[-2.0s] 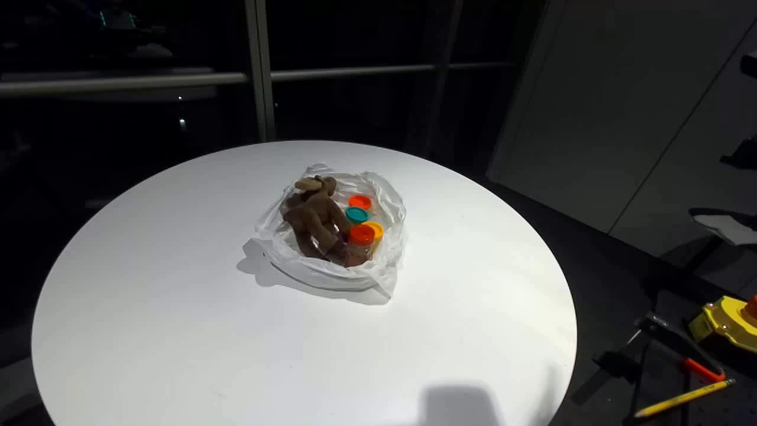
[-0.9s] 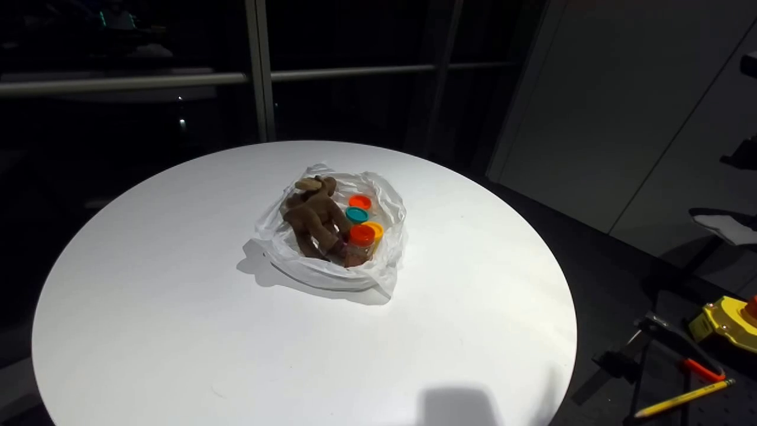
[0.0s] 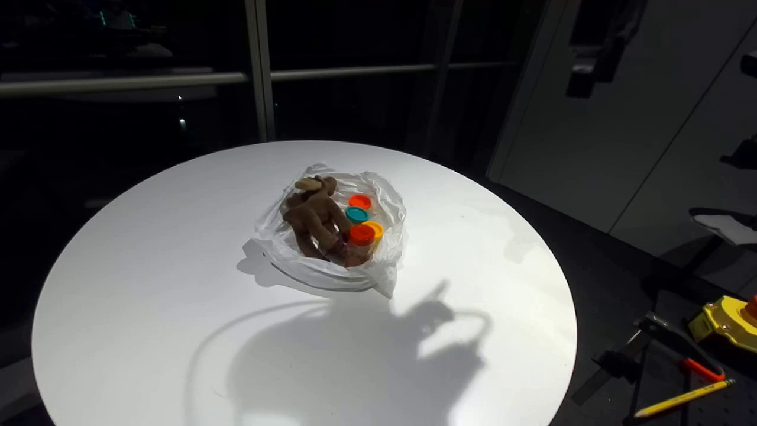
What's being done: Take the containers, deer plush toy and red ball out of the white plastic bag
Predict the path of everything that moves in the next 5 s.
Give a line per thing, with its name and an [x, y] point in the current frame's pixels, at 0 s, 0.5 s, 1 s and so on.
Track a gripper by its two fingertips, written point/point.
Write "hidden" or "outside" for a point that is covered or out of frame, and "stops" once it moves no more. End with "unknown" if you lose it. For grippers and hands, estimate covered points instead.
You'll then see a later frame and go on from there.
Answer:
spice jar with red lid: [360, 247] [360, 247] [360, 247] [360, 247] [360, 247] [360, 245] [374, 223] [427, 195] [471, 202] [471, 222] [471, 235]
gripper: [601, 81]/[580, 96] [478, 178]/[443, 196] [423, 209]/[387, 227] [399, 219]/[363, 237] [388, 227]/[353, 245] [375, 234]/[357, 244] [384, 210]/[366, 219] [449, 158]/[430, 164] [496, 188]/[478, 194] [486, 208]/[468, 212] [488, 221]/[468, 224]

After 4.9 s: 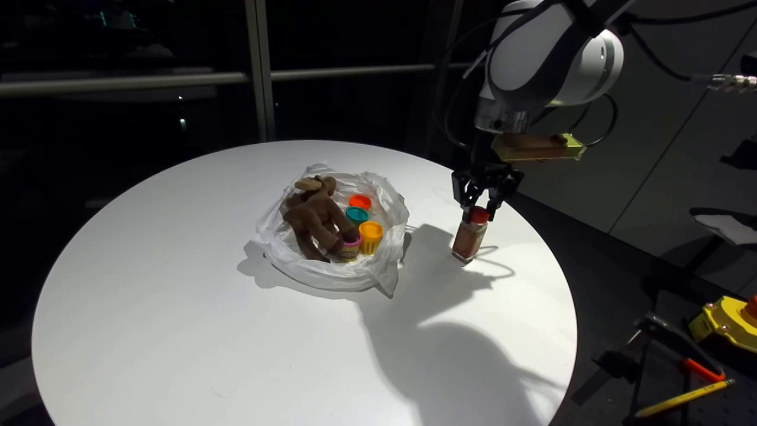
brown deer plush toy: [315, 217] [315, 217] [315, 217] [315, 217] [315, 217] [315, 217] [304, 206] [291, 193] [285, 184] [326, 208] [372, 263]
gripper: [488, 220]/[468, 223] [493, 221]/[462, 224] [465, 188]/[425, 192] [404, 169]/[360, 169] [367, 184]/[325, 181] [346, 199]/[303, 194] [335, 216]/[305, 214] [313, 201]/[306, 201] [286, 164]/[282, 164] [324, 182]/[318, 182] [377, 212]/[372, 214]

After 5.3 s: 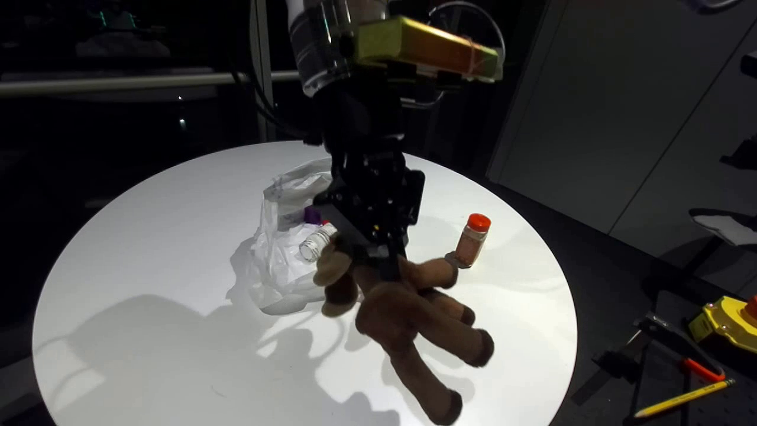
brown deer plush toy: [401, 316] [389, 371] [359, 368] [350, 367] stops
gripper: [400, 272]/[396, 275] [392, 347]/[389, 351] [378, 339]/[366, 351] [386, 256]/[346, 278] [403, 214]/[362, 227] [384, 214]/[348, 228] [380, 203]/[347, 218] [381, 208]/[346, 217] [378, 207]/[342, 211] [375, 219]/[342, 221] [367, 219]/[347, 220]

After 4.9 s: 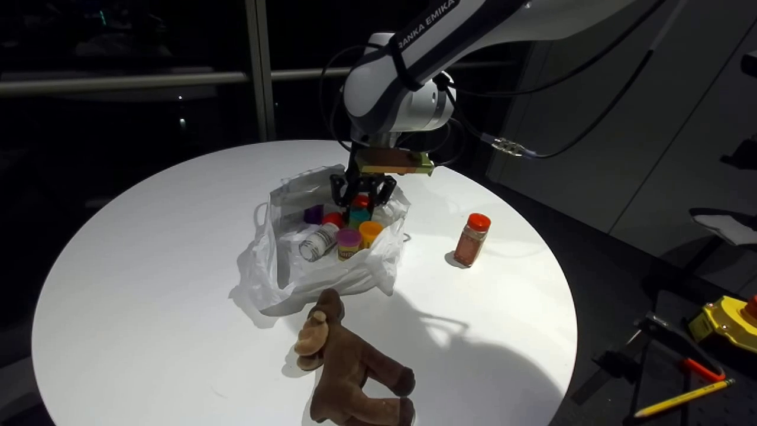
play dough tub with teal lid: [358, 220] [380, 224] [402, 228] [424, 241] [447, 260] [454, 271] [451, 277] stops
gripper: [367, 220]/[347, 222] [359, 191]/[337, 191] [394, 203]/[369, 210] [456, 239]/[434, 250] [469, 252]/[449, 263] [460, 268]/[442, 281] [454, 245]/[422, 268] [420, 201]/[386, 226] [403, 211]/[380, 241] [378, 203]/[357, 231] [374, 226]/[356, 255]

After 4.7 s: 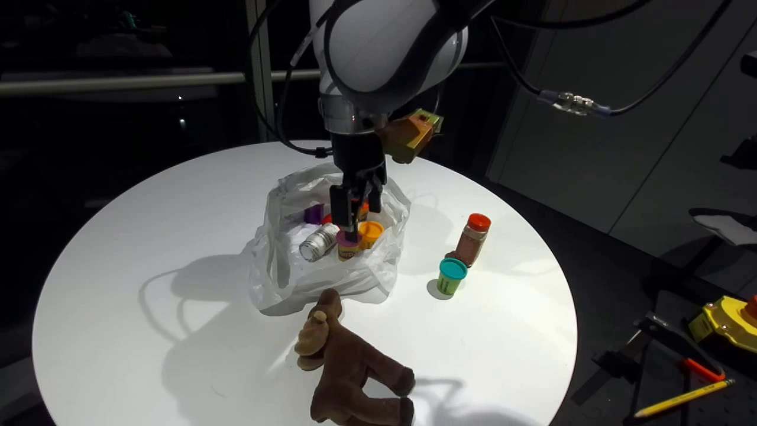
play dough tub with pink lid: [348, 245] [348, 245] [348, 245] [348, 245] [348, 245] [349, 244] [348, 235] [352, 224] [381, 235] [414, 278] [426, 309]
gripper: [374, 212]/[354, 239] [370, 232]/[354, 261] [358, 220]/[340, 248] [356, 217]/[338, 243] [353, 218]/[336, 244] [357, 226]/[341, 251] [353, 232]/[343, 247] [350, 210]/[337, 226] [384, 209]/[368, 227] [424, 272]/[410, 295] [433, 302]/[419, 323]

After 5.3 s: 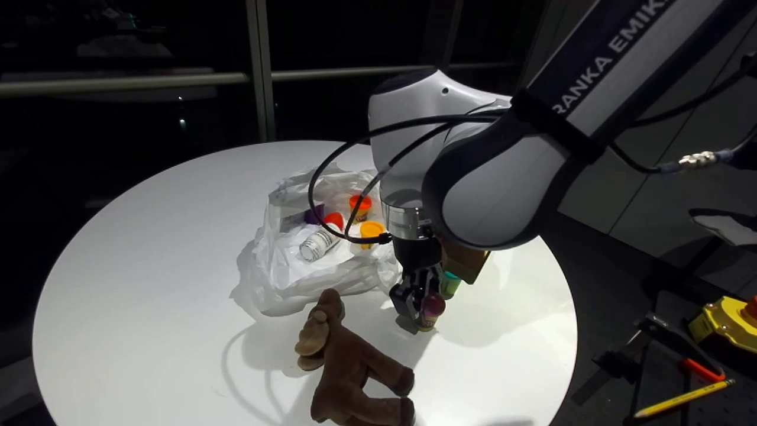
play dough tub with yellow-orange lid: [370, 237] [370, 237] [370, 237] [370, 237] [370, 237] [370, 237] [370, 237] [369, 230] [364, 211] [369, 201] [417, 231]
gripper: [433, 297]/[418, 321] [417, 222]/[387, 255] [412, 188]/[384, 212] [398, 204]/[372, 226] [391, 220]/[366, 242] [384, 215]/[359, 235] [385, 220]/[361, 239] [378, 224]/[360, 240] [372, 211]/[358, 221] [367, 178]/[350, 189] [418, 206]/[399, 221]

